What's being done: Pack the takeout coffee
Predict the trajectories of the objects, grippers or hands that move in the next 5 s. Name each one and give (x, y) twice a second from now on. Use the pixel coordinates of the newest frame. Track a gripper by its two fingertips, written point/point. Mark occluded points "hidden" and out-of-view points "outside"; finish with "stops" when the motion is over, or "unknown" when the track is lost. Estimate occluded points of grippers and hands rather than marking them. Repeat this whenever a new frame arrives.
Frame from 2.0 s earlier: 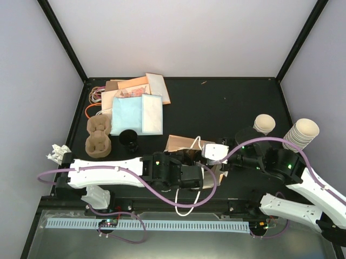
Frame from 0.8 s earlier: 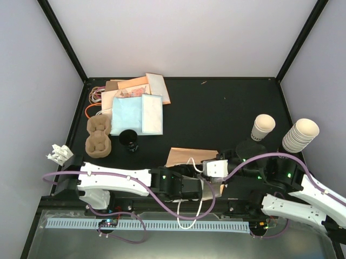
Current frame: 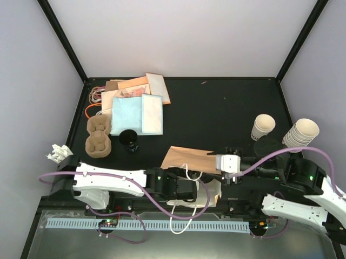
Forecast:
orange paper bag: (191, 175) (191, 175) (190, 175) (190, 175) (190, 177) (188, 180) (186, 182) (185, 183) (185, 184) (183, 185) (182, 186)
coffee cup with black lid: (203, 176) (203, 175) (202, 175) (202, 175) (202, 176) (201, 179) (200, 181) (198, 182) (198, 183) stops
left gripper: (189, 169)/(195, 173) (189, 170)/(195, 173) (189, 170)/(195, 173) (189, 170)/(195, 173) (189, 171)/(195, 174) (188, 174)/(193, 177) (187, 176)/(192, 179) (185, 177)/(191, 181) (185, 178)/(190, 181) stops
right gripper: (208, 153)/(210, 174) (203, 139)/(205, 153) (198, 125)/(201, 131) (192, 138)/(197, 142) (187, 146)/(192, 150) (185, 144)/(191, 150) (186, 145)/(192, 151) (187, 145)/(192, 151) (189, 150)/(195, 155) (188, 153)/(195, 158) (186, 155)/(192, 159)

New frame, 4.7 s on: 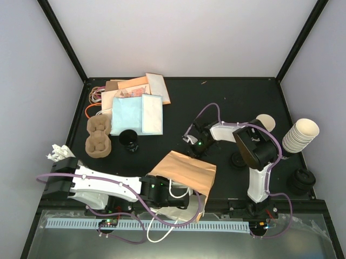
orange paper bag: (183, 186) (182, 186) (182, 187) (181, 187) (181, 187) (181, 186) (180, 185) (184, 180) (186, 175) (193, 159) (191, 158)
coffee cup with black lid: (196, 184) (196, 185) (195, 185) (195, 185) (195, 185) (195, 185) (195, 185) (198, 182) (200, 175) (204, 163) (203, 160)
left gripper: (183, 180)/(189, 183) (183, 180)/(188, 183) (183, 179)/(189, 183) (184, 179)/(190, 183) (185, 179)/(190, 183) (185, 179)/(190, 183) (186, 179)/(191, 183) (189, 177)/(193, 181) (190, 171)/(192, 176) (191, 162)/(192, 167) (188, 157)/(189, 163)
right gripper: (187, 154)/(194, 159) (185, 155)/(192, 159) (184, 155)/(191, 160) (184, 156)/(190, 161) (184, 156)/(190, 161) (184, 156)/(190, 160) (184, 154)/(190, 159) (187, 143)/(192, 148) (201, 123)/(204, 136) (215, 116)/(216, 131) (219, 117)/(220, 132)

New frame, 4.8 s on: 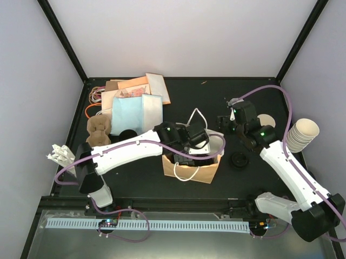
orange paper bag: (192, 156) (189, 160) (183, 169) (176, 180) (175, 183) (176, 182) (179, 163) (185, 133) (196, 110) (197, 108) (197, 108)
coffee cup with black lid: (203, 160) hidden hidden hidden hidden (187, 183) (182, 166) (182, 135) (194, 111) (196, 108) (196, 108)
left gripper: (189, 159)/(190, 164) (187, 156)/(188, 161) (183, 162)/(184, 168) (177, 176)/(178, 181) (176, 180)/(177, 185) (173, 181)/(182, 175) (143, 142)/(161, 144) (112, 100)/(139, 114) (125, 110)/(149, 117) (133, 115)/(154, 118) (135, 129)/(151, 131)
right gripper: (218, 117)/(220, 131) (219, 118)/(221, 133) (215, 125)/(218, 140) (207, 136)/(212, 150) (202, 144)/(210, 155) (193, 149)/(205, 161) (198, 144)/(206, 151) (206, 131)/(210, 133) (210, 113)/(213, 114) (212, 96)/(215, 108) (221, 112)/(223, 129)

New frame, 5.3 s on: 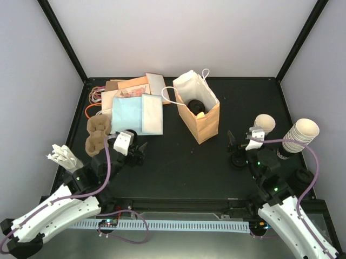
white wrapped straw: (70, 160) (70, 160) (70, 160) hidden hidden hidden hidden hidden (74, 158) (94, 132) (116, 106)
left gripper: (135, 141)/(147, 143) (127, 137)/(135, 135) (104, 130)/(113, 128) (79, 142)/(92, 143) (64, 149)/(76, 151) (61, 151)/(69, 153) (62, 151)/(65, 152) (63, 146)/(65, 148) (64, 142)/(66, 143) (85, 115)/(87, 117) (108, 88)/(109, 90)
right gripper: (229, 131)/(229, 149) (227, 133)/(227, 151) (225, 131)/(226, 151) (223, 130)/(225, 150) (222, 132)/(223, 151) stops

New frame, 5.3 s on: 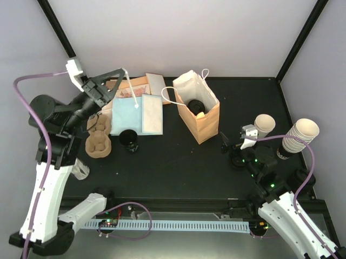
white wrapped straw: (131, 88) (186, 71) (190, 86) hidden hidden hidden hidden hidden hidden hidden hidden
left gripper: (123, 69)/(124, 71) (173, 55)/(174, 57) (190, 67)/(191, 69) (185, 70)/(183, 78) (179, 73)/(175, 86) (141, 97)/(141, 106) (102, 121)/(107, 127) (63, 146)/(72, 148) (59, 150)/(65, 151) (59, 151)/(63, 152) (59, 148)/(62, 149)

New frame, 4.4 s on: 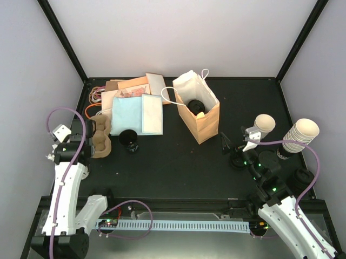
white wrapped straw: (69, 161) hidden hidden (66, 150) (86, 116) (130, 95) (154, 95) (178, 95) (189, 96) stops
left gripper: (59, 151)/(63, 152) (59, 149)/(62, 150) (59, 145)/(62, 146) (54, 132)/(56, 134) (69, 106)/(71, 108) (110, 82)/(113, 84) (135, 71)/(142, 73) (158, 60)/(171, 62) (155, 67)/(172, 69) (130, 87)/(150, 90) (128, 123)/(140, 120)

